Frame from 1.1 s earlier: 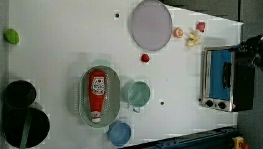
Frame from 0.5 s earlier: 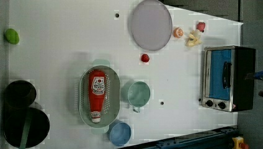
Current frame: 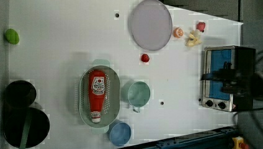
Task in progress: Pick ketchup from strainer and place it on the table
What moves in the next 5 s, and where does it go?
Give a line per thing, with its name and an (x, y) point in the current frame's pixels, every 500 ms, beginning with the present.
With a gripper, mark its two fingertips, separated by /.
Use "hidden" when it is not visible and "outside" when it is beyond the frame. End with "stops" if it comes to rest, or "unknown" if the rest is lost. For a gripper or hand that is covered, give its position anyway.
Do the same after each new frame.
red ketchup bottle: (97, 94) (97, 94) (97, 94) (97, 94) (97, 94) (97, 93) (99, 92) (115, 90) (147, 75) (188, 60) (214, 62)
black two-finger gripper: (201, 77)/(207, 78) (148, 92)/(154, 93) (113, 100)/(118, 102) (100, 99)/(107, 101) (95, 101)/(103, 102) (92, 98)/(100, 99) (93, 93)/(100, 94) (109, 91)/(115, 92) (140, 77)/(147, 78) (183, 59)/(190, 60) (211, 59)/(218, 60)

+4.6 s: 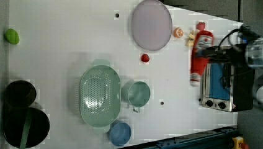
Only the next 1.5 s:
red ketchup bottle: (201, 56) (218, 64) (198, 71) (181, 77)
black two-finger gripper: (196, 54)/(203, 55) (215, 61)/(222, 62) (196, 68)/(202, 69) (178, 75)/(185, 76)

